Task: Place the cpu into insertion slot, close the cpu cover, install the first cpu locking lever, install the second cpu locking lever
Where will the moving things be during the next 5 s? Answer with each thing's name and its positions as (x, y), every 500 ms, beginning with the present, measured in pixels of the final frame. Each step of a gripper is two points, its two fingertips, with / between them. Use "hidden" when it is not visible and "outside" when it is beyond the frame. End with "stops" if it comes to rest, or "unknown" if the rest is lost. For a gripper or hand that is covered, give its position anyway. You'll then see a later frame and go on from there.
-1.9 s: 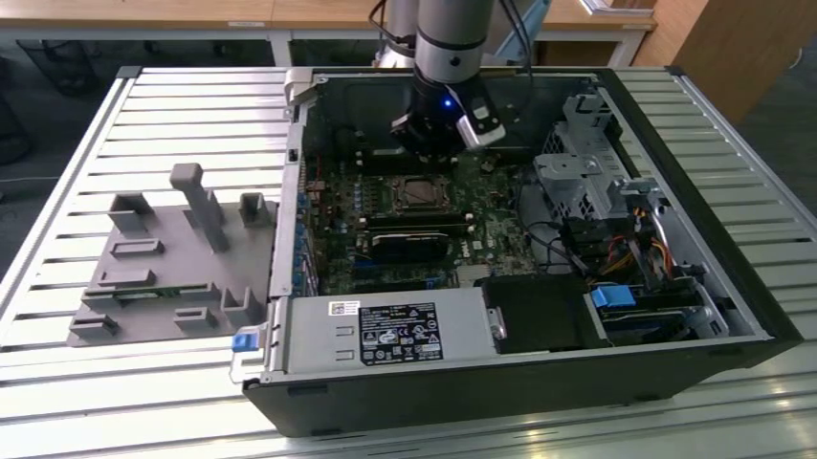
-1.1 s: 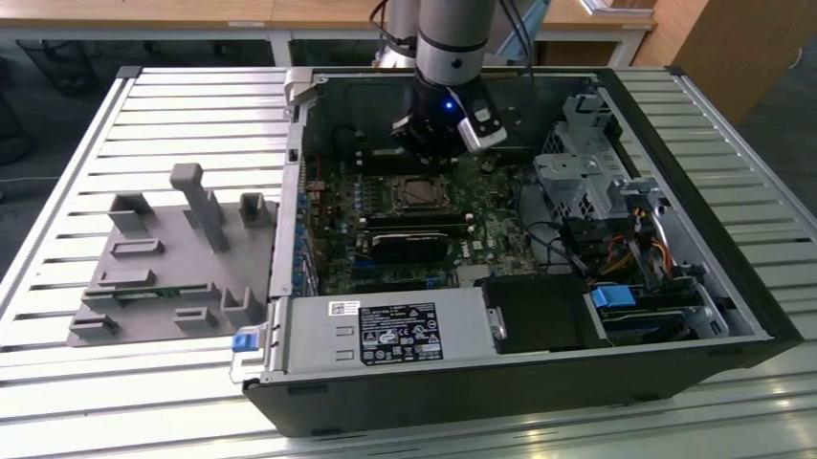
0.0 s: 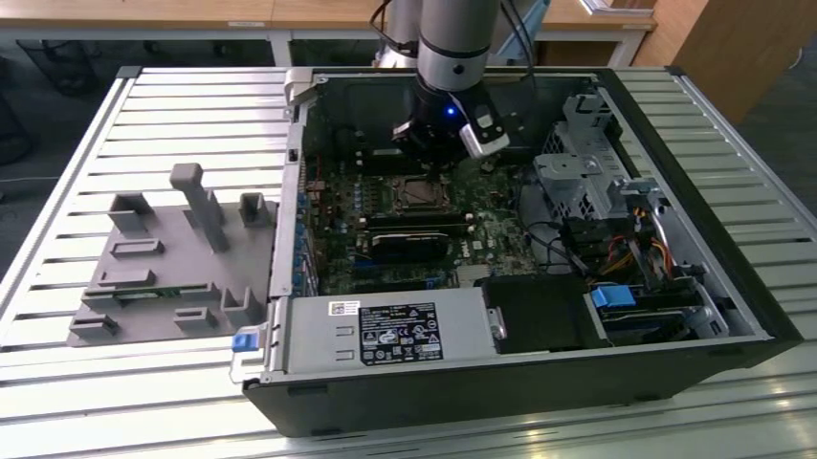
gripper: (432, 185)/(432, 185) (432, 187)/(432, 187) (433, 180)/(433, 180) (434, 175)/(434, 175) (435, 179)/(434, 179) (436, 185)/(435, 185) (436, 187)/(435, 187) (435, 185)/(435, 185) (436, 191)/(436, 191) (437, 197)/(436, 197) (438, 201)/(437, 201)

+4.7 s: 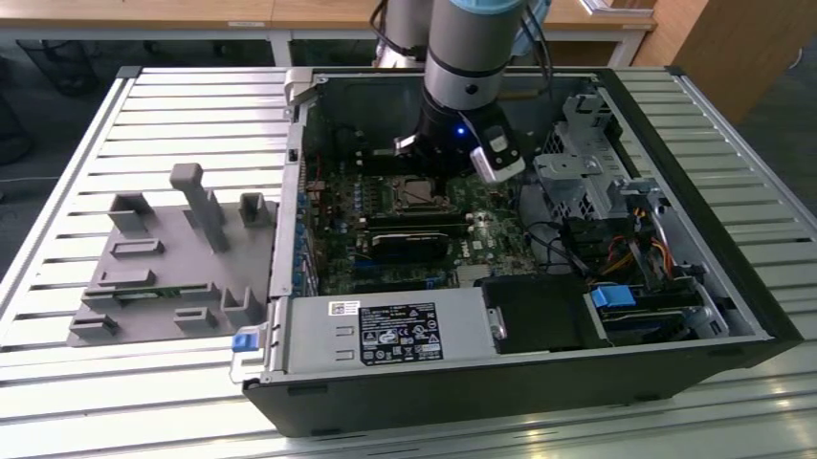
gripper: (437, 199)/(437, 199) (438, 203)/(437, 203) (432, 205)/(432, 205) (423, 208)/(422, 208) (418, 209)/(417, 209) (417, 210)/(417, 210) (411, 213)/(411, 213) (408, 214)/(408, 214) (407, 216)/(406, 216) stops

